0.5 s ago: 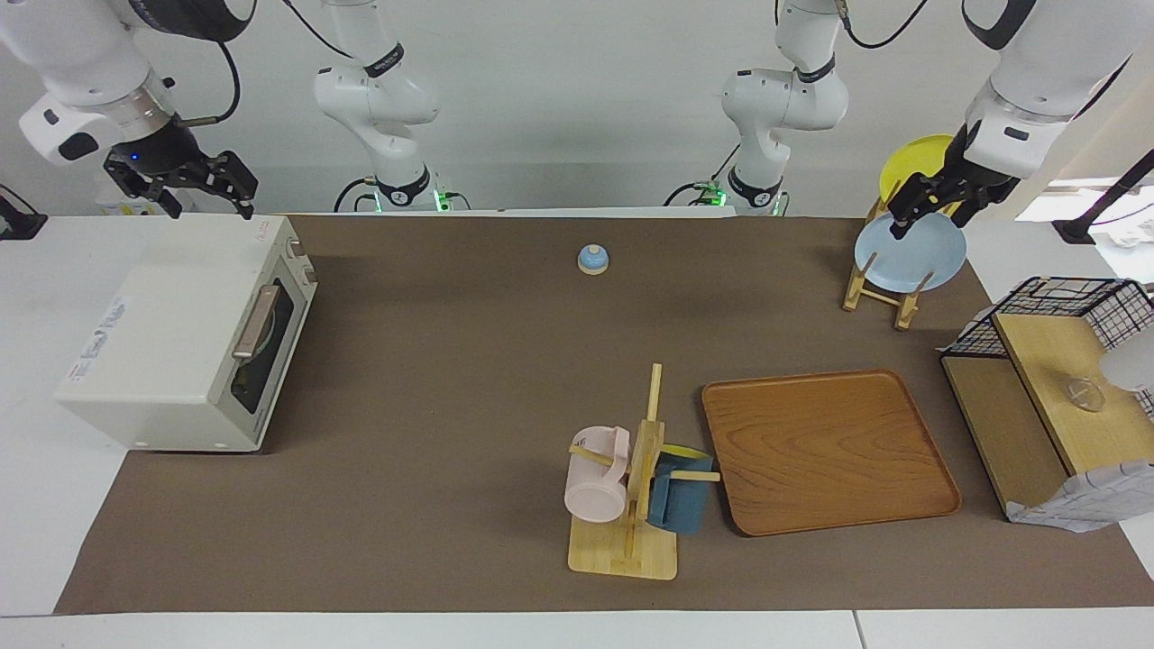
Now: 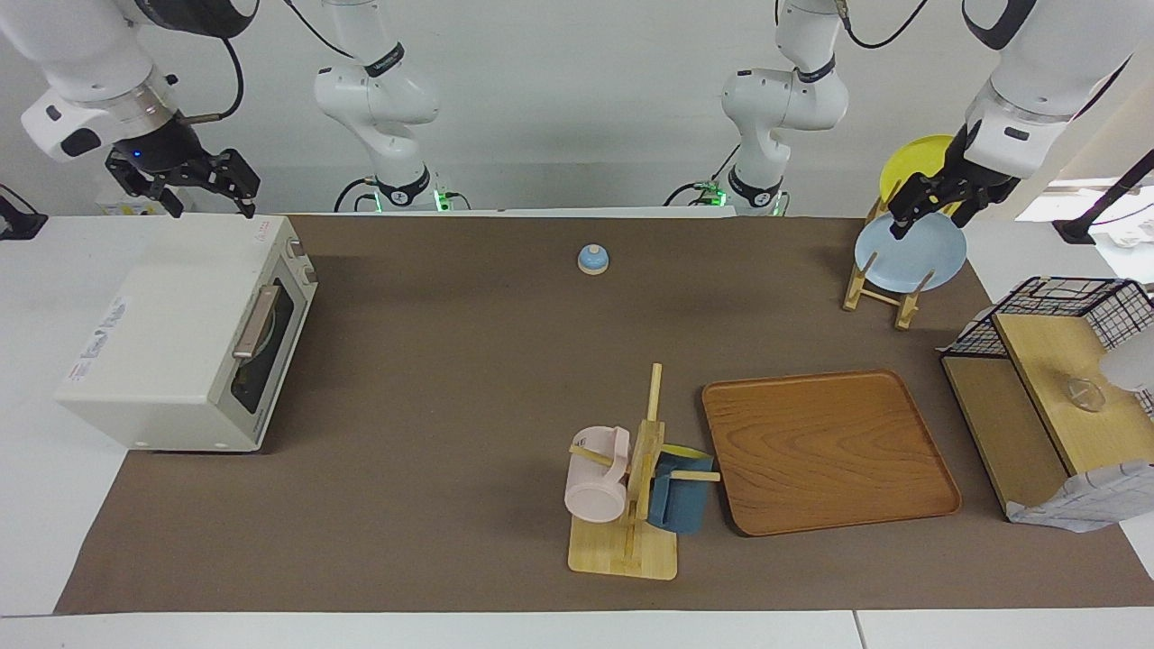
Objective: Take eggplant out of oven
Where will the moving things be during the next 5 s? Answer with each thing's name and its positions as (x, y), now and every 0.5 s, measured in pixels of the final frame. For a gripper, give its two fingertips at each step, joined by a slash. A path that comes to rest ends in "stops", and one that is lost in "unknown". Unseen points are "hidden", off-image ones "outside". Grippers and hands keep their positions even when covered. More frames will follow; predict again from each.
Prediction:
toaster oven door: (270, 348) (270, 348) (270, 348) (270, 348) (273, 349) (299, 358) (323, 370) stops
pale green plate: hidden hidden hidden hidden hidden (263, 337) (263, 337) (266, 339) (274, 343) (270, 344) (299, 350)
dark eggplant: hidden hidden hidden hidden hidden (254, 364) (254, 364) (256, 364) (261, 364) (261, 364) (300, 373)
robot's right gripper: (181, 212)/(247, 213) (229, 241)/(272, 240) (273, 304)/(274, 304) (261, 304)/(262, 304) (267, 309)/(268, 309) (341, 348)/(341, 348) (372, 385)/(373, 385) (359, 373)/(385, 376) (316, 338)/(343, 344) (313, 339)/(325, 342) (370, 342)/(371, 342)

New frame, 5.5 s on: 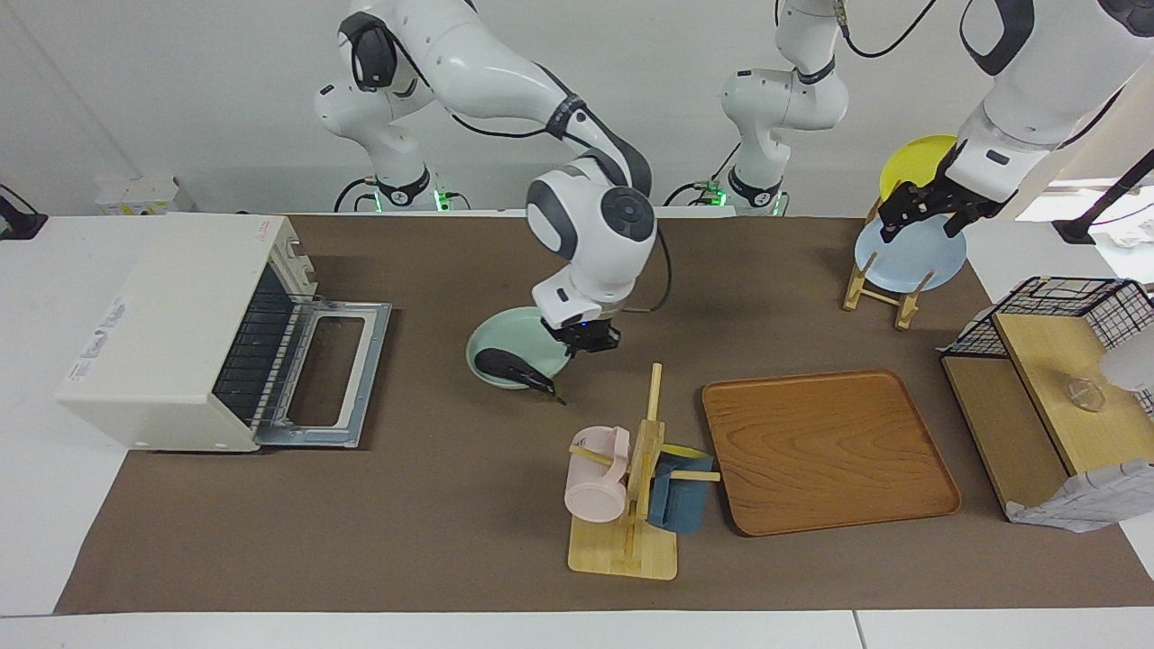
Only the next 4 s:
toaster oven door: (326, 373) (326, 373) (326, 373) (326, 373) (324, 371) (304, 360) (270, 348) stops
pale green plate: (517, 346) (576, 362) (586, 364) stops
dark eggplant: (516, 370) (586, 366) (597, 366) (597, 366) (606, 370) (687, 389) (828, 421) (804, 431) (804, 431)
robot's left gripper: (889, 238)/(948, 233) (872, 265)/(929, 262) (715, 317)/(763, 308) (582, 350)/(626, 339) (580, 372)/(606, 364) (667, 382)/(688, 374) (814, 408)/(837, 405) (814, 402)/(858, 395) (892, 266)/(949, 258)
robot's right gripper: (578, 356)/(579, 356) (630, 364)/(652, 372) (492, 372)/(510, 378) (412, 372)/(412, 372) (380, 373)/(380, 373) (334, 341)/(334, 341) (255, 287)/(281, 289) (200, 225)/(267, 228) (211, 243)/(274, 243)

